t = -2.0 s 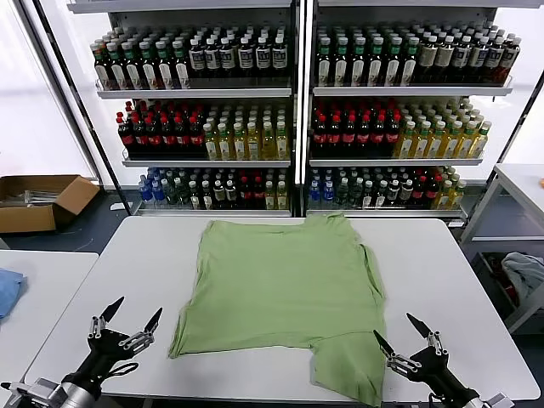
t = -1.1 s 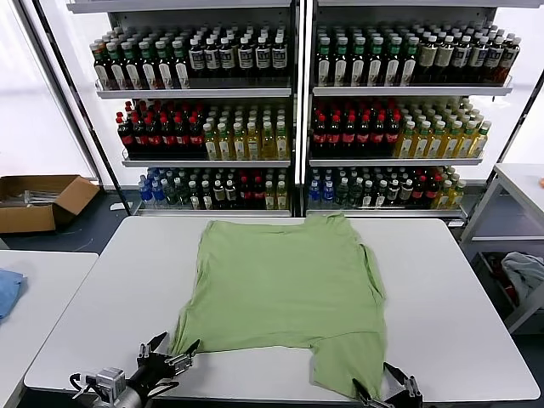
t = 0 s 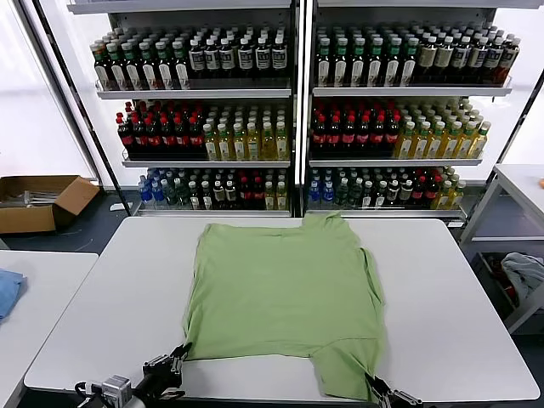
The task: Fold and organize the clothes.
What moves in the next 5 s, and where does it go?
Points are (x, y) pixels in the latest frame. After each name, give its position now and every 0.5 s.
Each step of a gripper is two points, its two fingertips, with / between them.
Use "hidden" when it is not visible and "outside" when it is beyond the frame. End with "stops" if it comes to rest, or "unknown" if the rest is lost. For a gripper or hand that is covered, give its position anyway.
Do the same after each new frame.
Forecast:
green polo shirt: (288, 298) (285, 300) (284, 281) (281, 274) (280, 272) (280, 272) (280, 272) (281, 281) (281, 291) (276, 314) (273, 323)
robot's left gripper: (188, 348)/(190, 348) (187, 335)/(189, 335) (191, 299)/(193, 300) (196, 276)/(198, 276) (174, 279)/(193, 281) (175, 296)/(203, 299) (179, 301)/(203, 303) (185, 306)/(192, 306) (177, 325)/(179, 325) (162, 364)/(164, 364) (131, 344)/(154, 347)
robot's right gripper: (368, 374)/(366, 375) (369, 350)/(367, 351) (369, 293)/(367, 293) (350, 272)/(346, 272) (374, 277)/(352, 281) (390, 302)/(361, 306) (375, 310)/(365, 312) (375, 315)/(373, 316) (380, 333)/(377, 334) (383, 361)/(374, 364) (393, 324)/(362, 334)

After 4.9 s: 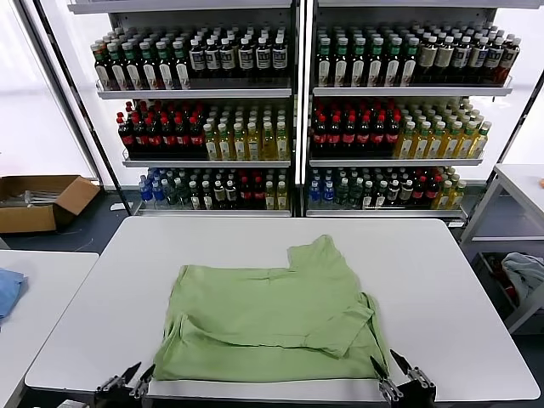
green polo shirt: (273, 323) (273, 323) (273, 323) (273, 323) (273, 323) (273, 323) (273, 323) (273, 323) (272, 323) (271, 331) (274, 343)
robot's left gripper: (137, 356)/(153, 359) (143, 309)/(176, 315) (170, 281)/(197, 287) (170, 263)/(196, 267) (179, 264)/(198, 266) (183, 275)/(196, 278) (190, 277)/(195, 278) (191, 269)/(193, 269) (188, 259)/(190, 259) (176, 281)/(178, 281) (175, 326)/(178, 327)
robot's right gripper: (392, 341)/(367, 350) (377, 278)/(348, 288) (348, 238)/(324, 245) (336, 234)/(313, 241) (330, 238)/(317, 242) (322, 244)/(321, 245) (324, 247)/(322, 247) (326, 244)/(324, 244) (336, 247)/(335, 247) (355, 279)/(353, 279) (379, 315)/(373, 317)

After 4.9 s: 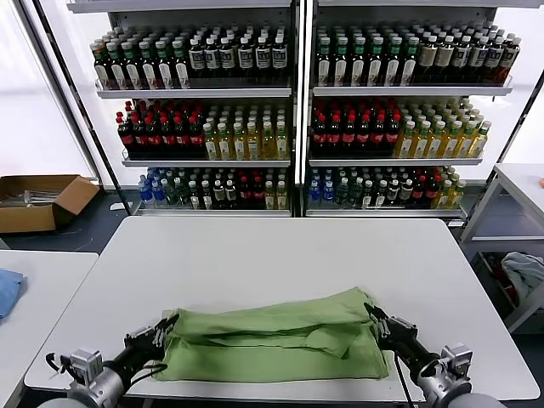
green polo shirt: (274, 343) (274, 343) (274, 343) (273, 343) (271, 343) (240, 336) (201, 329) (183, 327) (195, 332) (202, 335) (202, 335)
robot's left gripper: (178, 319)/(180, 320) (146, 324)/(165, 327) (135, 330)/(173, 327) (155, 346)/(188, 340) (171, 349)/(183, 347) (95, 309)/(98, 308) (80, 261)/(83, 261) (164, 289)/(167, 289) (216, 316)/(219, 316) (219, 310)/(241, 311) (146, 297)/(178, 294)
robot's right gripper: (372, 312)/(369, 313) (430, 302)/(408, 303) (480, 296)/(444, 291) (492, 298)/(455, 292) (487, 291)/(450, 285) (474, 285)/(439, 281) (470, 287)/(435, 283) (462, 291)/(426, 287) (452, 291)/(417, 289) (444, 287)/(409, 286) (434, 287)/(400, 286)

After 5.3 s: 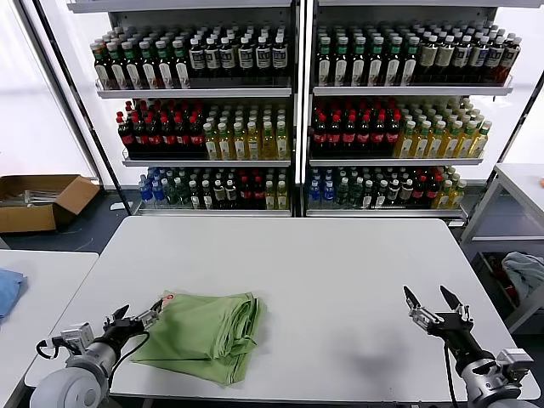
green polo shirt: (202, 335) (202, 335) (207, 336) (207, 336) (94, 313) (89, 310) (189, 326) (235, 323) (247, 330) stops
robot's left gripper: (132, 306)/(164, 300) (154, 320)/(184, 314) (169, 322)/(184, 319) (167, 315)/(170, 314) (52, 281)/(55, 281) (85, 273)/(89, 273) (230, 306)/(232, 305) (269, 298)/(279, 295) (229, 285)/(256, 277) (198, 283)/(228, 273) (187, 286)/(218, 274)
robot's right gripper: (439, 290)/(404, 289) (444, 291)/(409, 289) (446, 289)/(411, 288) (450, 289)/(415, 286) (448, 290)/(414, 287) (443, 301)/(409, 296) (425, 311)/(390, 308) (400, 311)/(366, 313) (345, 322)/(313, 327) (307, 338)/(286, 345) (309, 347)/(306, 348)

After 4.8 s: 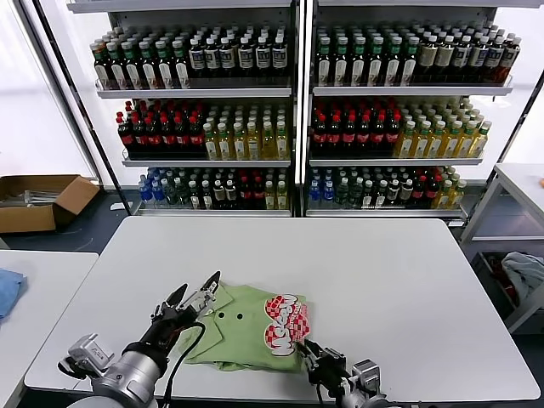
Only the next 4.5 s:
green polo shirt: (247, 330) (247, 330) (246, 329) (249, 328) (264, 330) (290, 328) (296, 328) stops
robot's left gripper: (189, 285)/(220, 274) (184, 287)/(214, 275) (182, 287)/(213, 275) (183, 288)/(214, 276) (182, 290)/(213, 277) (184, 289)/(215, 277) (183, 284)/(214, 273) (183, 286)/(214, 275) (175, 280)/(208, 272) (124, 276)/(161, 273)
robot's right gripper: (305, 345)/(296, 348) (314, 341)/(311, 342) (314, 338)/(296, 344) (300, 338)/(298, 338) (314, 339)/(312, 340) (353, 328)/(349, 329) (346, 304)/(324, 313) (324, 307)/(294, 318) (362, 270)/(328, 280) (433, 277)/(396, 282)

